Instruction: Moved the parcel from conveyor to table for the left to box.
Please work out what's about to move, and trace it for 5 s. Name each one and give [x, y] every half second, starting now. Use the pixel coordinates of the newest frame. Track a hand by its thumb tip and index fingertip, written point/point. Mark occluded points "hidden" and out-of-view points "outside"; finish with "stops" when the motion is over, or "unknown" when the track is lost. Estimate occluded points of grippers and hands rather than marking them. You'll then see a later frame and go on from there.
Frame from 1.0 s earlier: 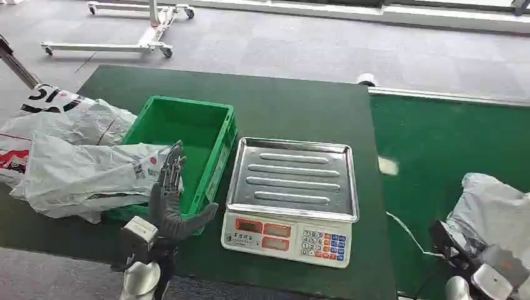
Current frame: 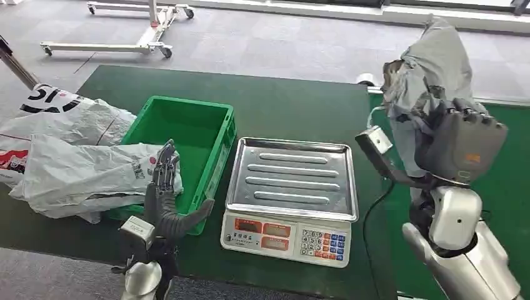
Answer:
grey plastic parcel with red and black print: [431, 104] [299, 155] [270, 168] [263, 171] [265, 171] [275, 170] [286, 169] [287, 167] [280, 166] [242, 156] [83, 80]
left robot hand: [211, 201]/[172, 143] [208, 200]/[173, 145] [204, 209]/[171, 149] [200, 215]/[170, 152] [210, 219]/[186, 154] [228, 223]/[215, 156] [247, 227]/[243, 157] [258, 222]/[270, 175] [247, 207]/[253, 191] [209, 178]/[206, 157] [37, 112]/[18, 93]
right robot hand: [423, 124]/[432, 108] [271, 189]/[267, 168] [238, 206]/[227, 167] [250, 200]/[231, 160] [268, 191]/[240, 156] [282, 186]/[246, 150] [296, 181]/[252, 145] [306, 178]/[260, 142] [311, 178]/[264, 140] [316, 178]/[267, 141] [323, 178]/[278, 138]

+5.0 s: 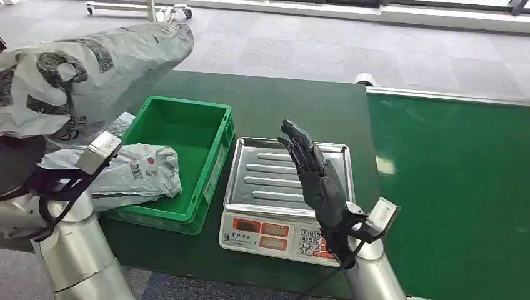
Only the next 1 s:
grey plastic parcel with red and black print: [83, 80] [101, 116] [154, 135]
left robot hand: [37, 112]/[18, 93] [106, 93]/[93, 76] [194, 142]/[187, 112]

